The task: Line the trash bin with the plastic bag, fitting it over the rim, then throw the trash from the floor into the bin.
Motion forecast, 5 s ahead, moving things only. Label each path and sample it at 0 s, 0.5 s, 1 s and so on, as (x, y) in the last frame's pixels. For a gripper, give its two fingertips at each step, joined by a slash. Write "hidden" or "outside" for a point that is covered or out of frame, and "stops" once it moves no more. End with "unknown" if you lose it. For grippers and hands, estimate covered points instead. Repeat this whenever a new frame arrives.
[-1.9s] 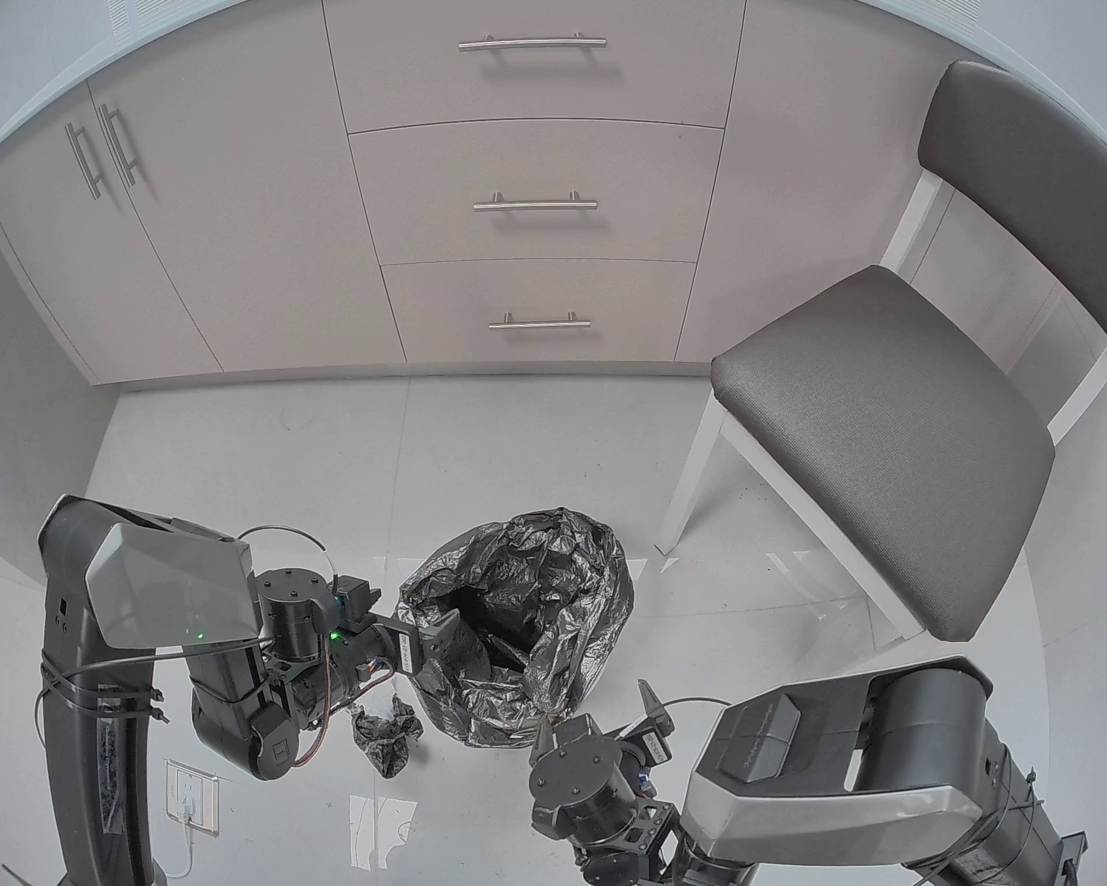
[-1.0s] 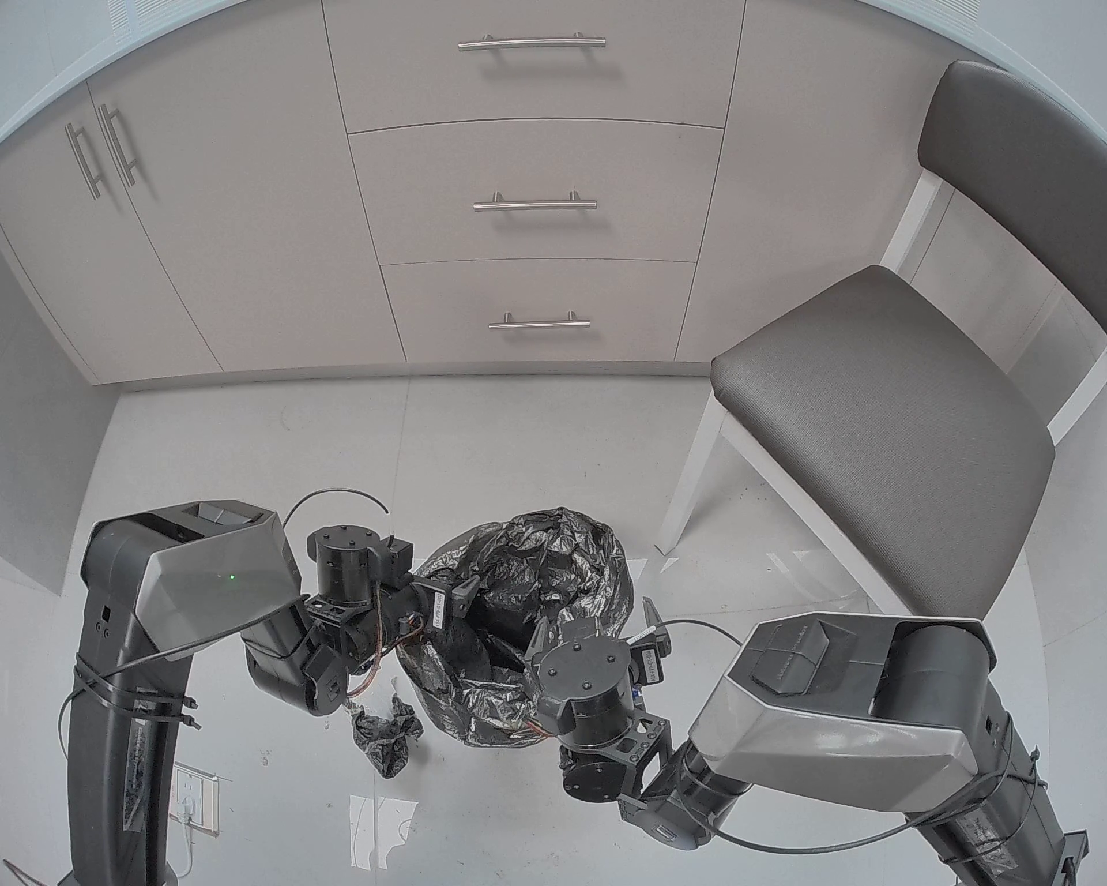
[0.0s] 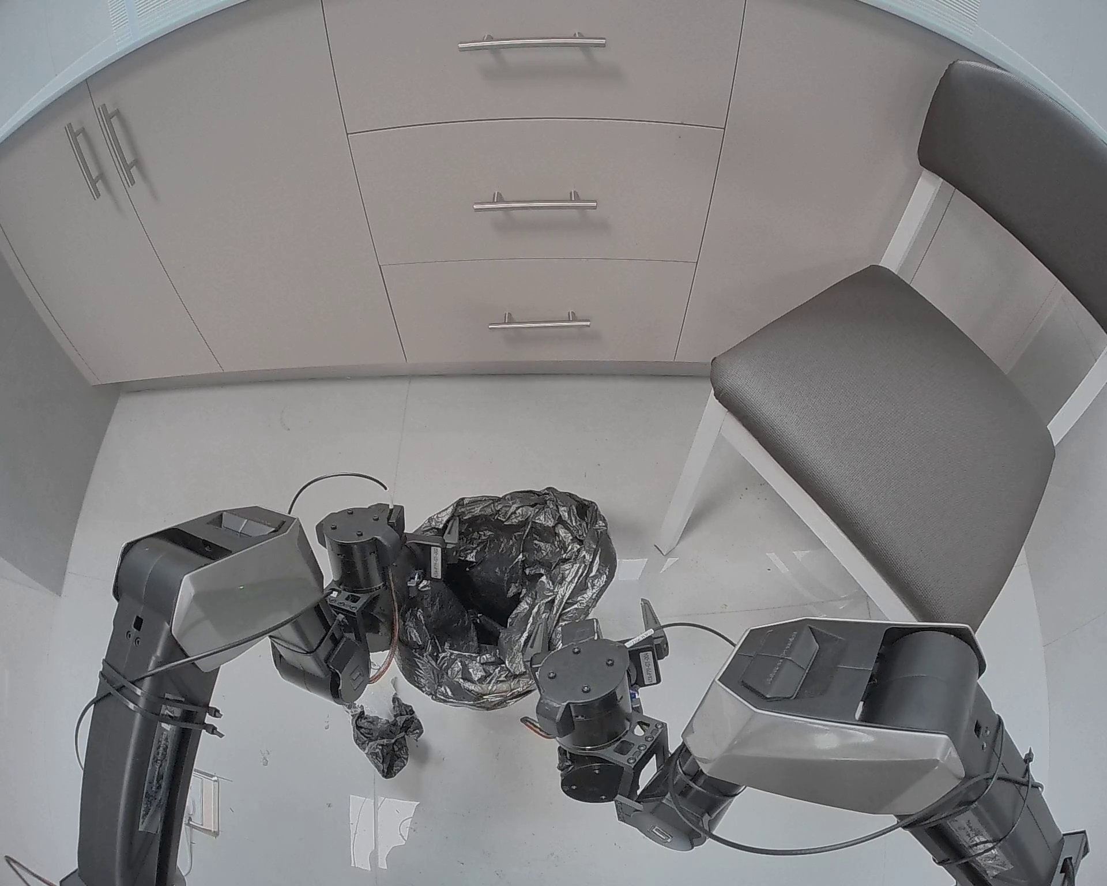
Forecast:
black plastic bag: (503, 597) (506, 602) (510, 613) (514, 616) (519, 602) stops
robot's left gripper: (377, 511)/(452, 520) (380, 521)/(455, 531) (384, 527)/(459, 538) (386, 525)/(462, 536) (387, 516)/(463, 526) (387, 506)/(464, 514) (394, 530)/(472, 536) stops
robot's right gripper: (547, 616)/(641, 600) (545, 614)/(638, 598) (562, 573)/(651, 560) (583, 581)/(667, 568) (589, 560)/(672, 553) (602, 540)/(685, 538) (554, 595)/(645, 572) (426, 679)/(512, 626) (401, 718)/(475, 662) (397, 738)/(468, 682) (404, 706)/(477, 653)

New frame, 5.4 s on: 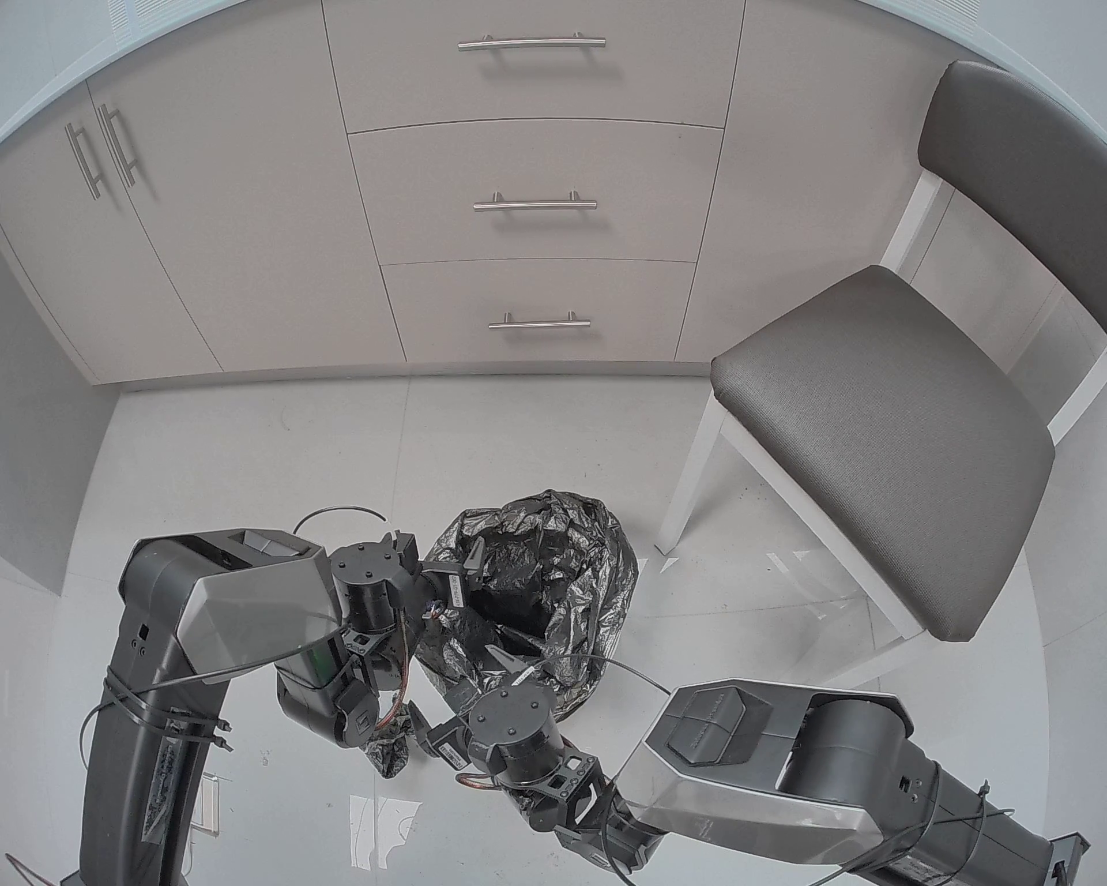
robot's right gripper: (412, 697)/(485, 646) (448, 678)/(451, 675) (447, 711)/(450, 709) (473, 701)/(477, 699) (553, 629)/(557, 627) (560, 640)/(640, 605) (596, 613)/(678, 581) (620, 601)/(701, 573) (633, 597)/(715, 569) (646, 597)/(727, 571) (645, 619)/(723, 591)

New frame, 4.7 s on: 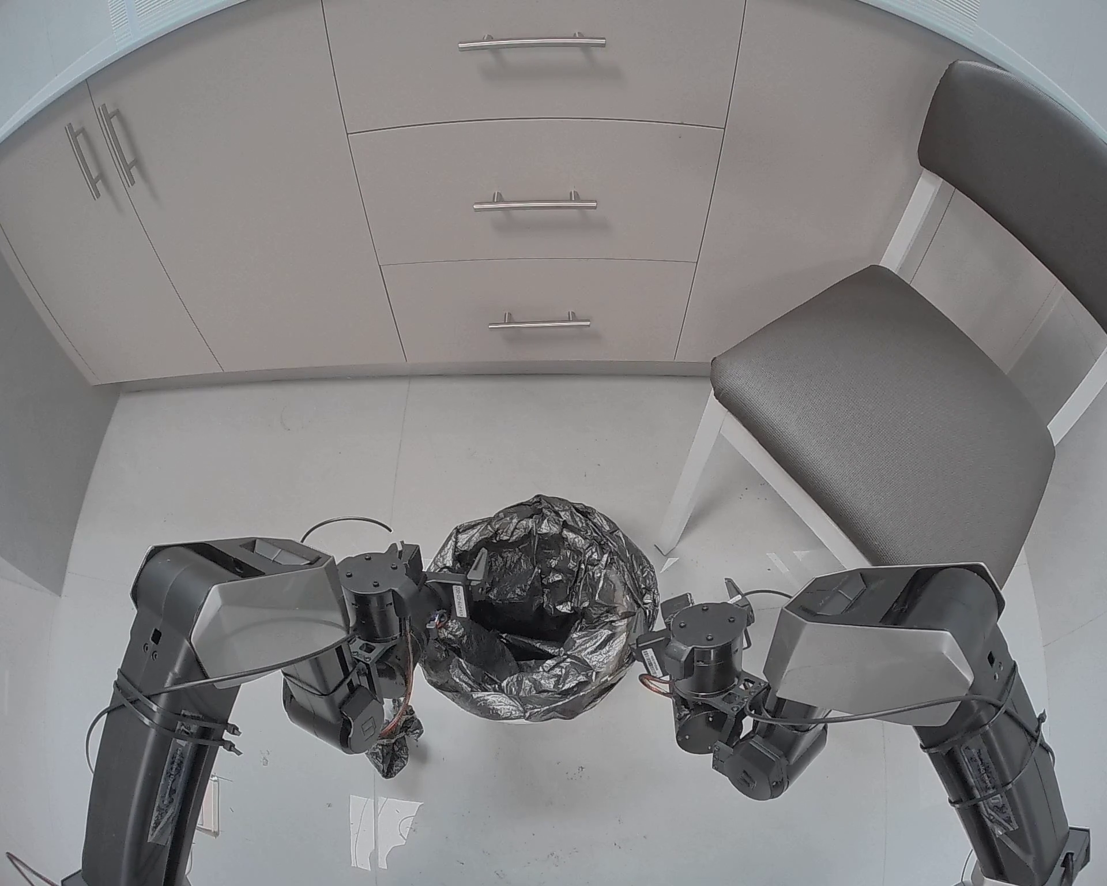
robot's left gripper: (405, 547)/(483, 554) (404, 547)/(482, 553) (404, 548)/(481, 554) (401, 537)/(478, 546) (406, 543)/(480, 561) (373, 537)/(450, 545) (394, 552)/(474, 560) stops
robot's right gripper: (646, 605)/(726, 578) (645, 625)/(722, 597) (664, 655)/(741, 618) (628, 660)/(712, 616) (625, 658)/(711, 616) (619, 658)/(704, 617) (584, 673)/(669, 627) (563, 649)/(644, 605) (535, 691)/(609, 631) (529, 725)/(585, 650) (513, 718)/(569, 646)

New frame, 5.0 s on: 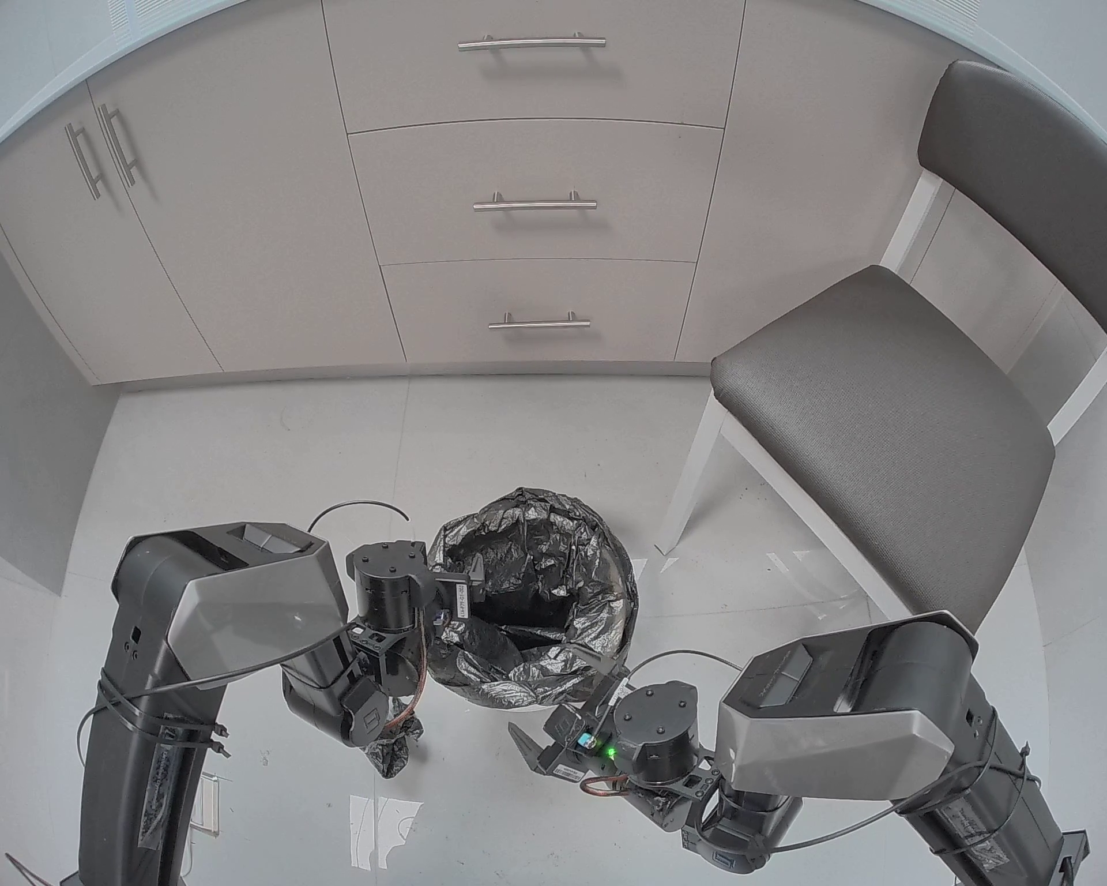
black plastic bag: (529, 597) (529, 603) (529, 609) (529, 609) (529, 609) (529, 609) (529, 609) (529, 609) (529, 609) (538, 637) (545, 628)
round trash bin: (531, 602) (531, 607) (531, 611) (531, 611) (531, 611) (531, 611) (531, 611) (531, 611) (531, 611) (538, 637) (545, 630)
robot's right gripper: (513, 718)/(569, 646) (522, 744)/(573, 673) (528, 793)/(574, 719) (510, 789)/(560, 715) (478, 735)/(536, 666) (487, 779)/(533, 706) (482, 788)/(533, 715) (512, 679)/(589, 625) (542, 650)/(617, 601) (561, 714)/(632, 660) (558, 705)/(630, 652)

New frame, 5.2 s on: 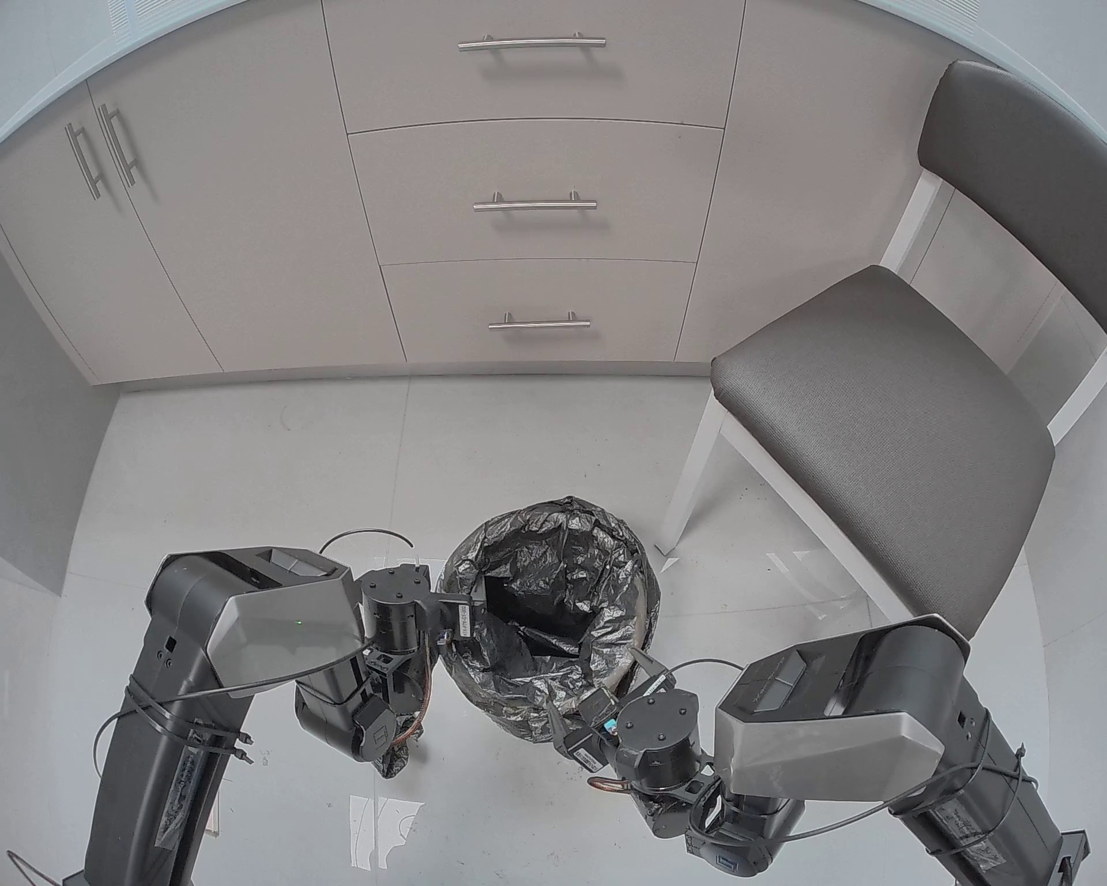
robot's left gripper: (401, 573)/(478, 578) (400, 570)/(478, 575) (399, 569)/(476, 574) (400, 570)/(477, 575) (399, 570)/(477, 575) (399, 570)/(477, 575) (401, 567)/(478, 572) (377, 602)/(459, 613) (323, 622)/(402, 624) (344, 636)/(414, 620) (371, 562)/(434, 533)
robot's right gripper: (555, 699)/(628, 646) (558, 715)/(629, 663) (553, 704)/(626, 651) (563, 706)/(636, 654) (578, 713)/(650, 663) (589, 687)/(664, 640) (584, 615)/(670, 573) (615, 600)/(709, 555) (669, 551)/(775, 529) (679, 513)/(785, 499) (682, 511)/(786, 500)

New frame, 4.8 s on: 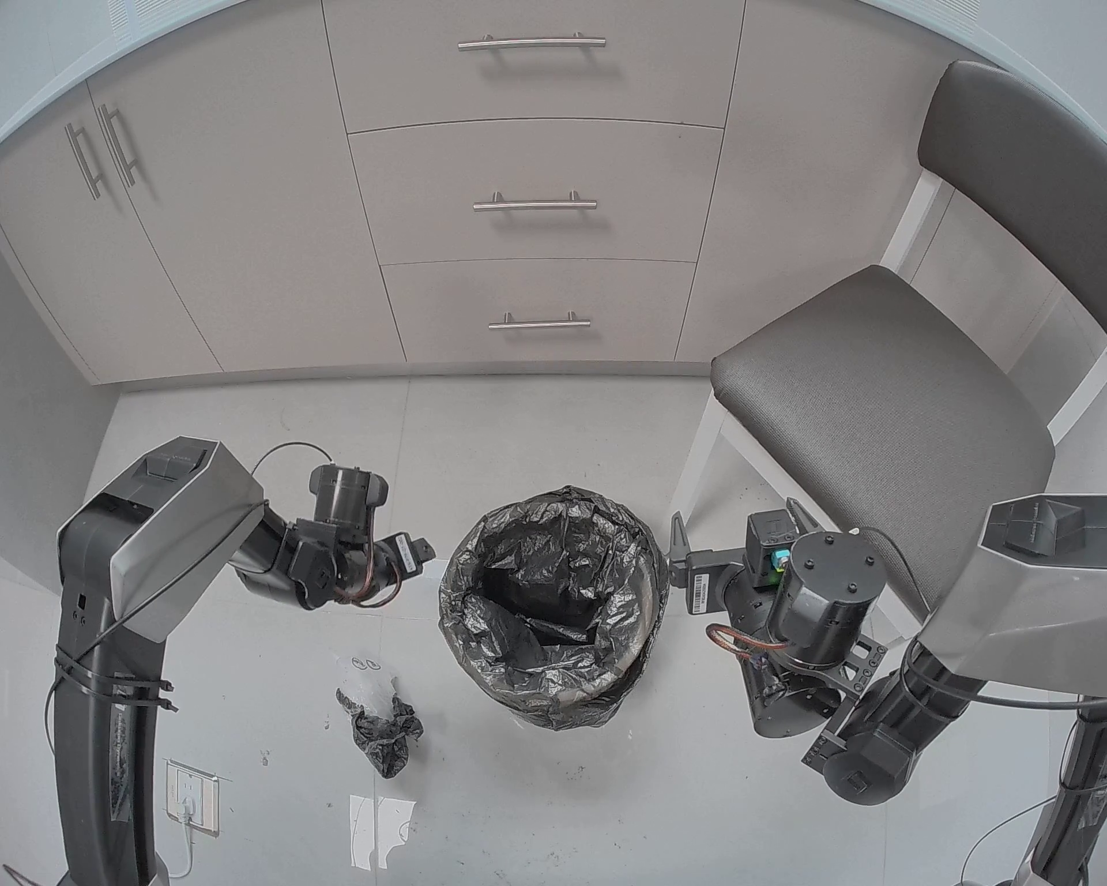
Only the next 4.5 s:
crumpled black and white trash: (379, 715) (379, 715) (379, 715) (379, 715) (379, 716) (377, 718) (378, 667) (381, 583) (401, 522) (486, 553)
robot's left gripper: (366, 581)/(431, 556) (371, 580)/(432, 551) (347, 724)/(411, 704) (349, 782)/(412, 765) (351, 762)/(411, 746) (373, 758)/(388, 754) (366, 741)/(370, 740) (345, 655)/(350, 653) (389, 584)/(396, 584) (458, 610)/(465, 613)
robot's right gripper: (683, 509)/(788, 498) (682, 514)/(784, 504) (681, 523)/(781, 514) (680, 534)/(778, 523) (675, 544)/(773, 532) (675, 547)/(773, 535) (678, 546)/(776, 535) (680, 547)/(777, 535) (688, 544)/(786, 533) (692, 535)/(792, 525)

